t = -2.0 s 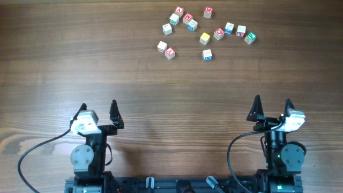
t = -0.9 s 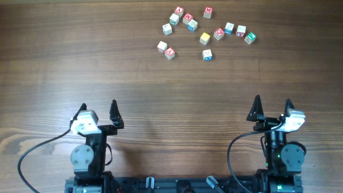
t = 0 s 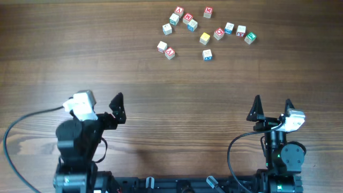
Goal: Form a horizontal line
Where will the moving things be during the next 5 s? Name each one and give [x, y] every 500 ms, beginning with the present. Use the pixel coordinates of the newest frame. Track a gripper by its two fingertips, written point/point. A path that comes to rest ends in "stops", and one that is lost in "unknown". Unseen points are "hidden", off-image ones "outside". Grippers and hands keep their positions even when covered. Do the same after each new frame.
robot's left gripper: [94, 97]/[121, 95] [115, 110]/[137, 106] [102, 94]/[127, 89] [100, 81]/[127, 76] [113, 73]/[140, 70] [130, 49]/[156, 48] [154, 45]/[178, 46] [161, 49]/[184, 49] [163, 50]/[185, 50] [167, 47]/[188, 47] [164, 54]/[183, 50]

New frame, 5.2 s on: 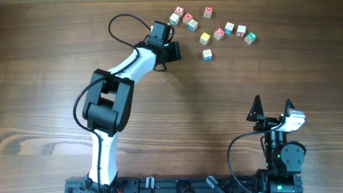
robot's left gripper: [166, 55]/[181, 52] [168, 57]/[177, 55] [164, 53]/[180, 51] [169, 54]/[174, 54] [167, 58]/[172, 58] [181, 77]/[187, 78] [176, 78]/[181, 77] [164, 81]/[187, 81] [160, 70]/[186, 70] [144, 61]/[173, 60] [98, 74]/[131, 67]

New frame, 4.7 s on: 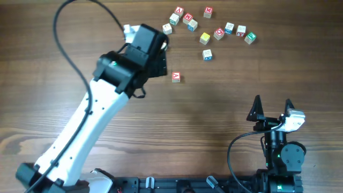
robot's left gripper: [126, 63]/[157, 60] [77, 87]/[113, 75] [65, 133]/[99, 119] stops
robot's right gripper: [258, 96]/[286, 99] [258, 96]/[286, 99] [258, 96]/[286, 99] [258, 96]/[286, 99] [275, 91]/[273, 94] [266, 97]/[253, 95] [228, 68]/[238, 71] [227, 57]/[246, 60] [209, 34]/[232, 36] [193, 36]/[213, 42] [198, 35]/[210, 40]

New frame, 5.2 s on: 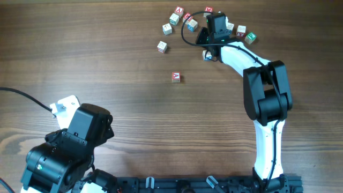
robot's right gripper: [201, 35]/[207, 38] [206, 19]/[213, 21] [189, 67]/[196, 67] [187, 75]/[194, 75] [182, 78]/[193, 77] [186, 79]/[192, 78] [183, 76]/[191, 75] [184, 76]/[190, 75] [184, 75]/[190, 75] [182, 75]/[190, 75] [180, 70]/[191, 70]

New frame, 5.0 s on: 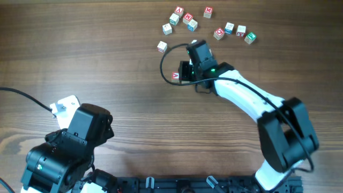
white block with blue side: [207, 55] [207, 55] hidden hidden [204, 63] hidden [195, 79] stops
robot's right gripper: [179, 67]/[191, 68] [204, 26]/[219, 30] [203, 48]/[215, 49] [207, 54]/[213, 54] [205, 52]/[211, 52] [192, 75]/[198, 75] [191, 72]/[201, 72] [194, 69]/[201, 70] [210, 74]/[210, 74] [209, 75]/[209, 75] [205, 78]/[205, 78]

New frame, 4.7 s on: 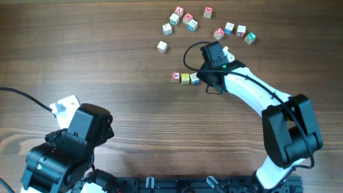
robot's right gripper: [208, 76]/[208, 76] [203, 78]/[203, 78] [201, 78]/[201, 78] [198, 76]/[198, 76] [200, 78]/[200, 78] [206, 85]/[206, 85] [189, 91]/[190, 91] [192, 90]/[192, 90] [190, 87]/[190, 87] stops

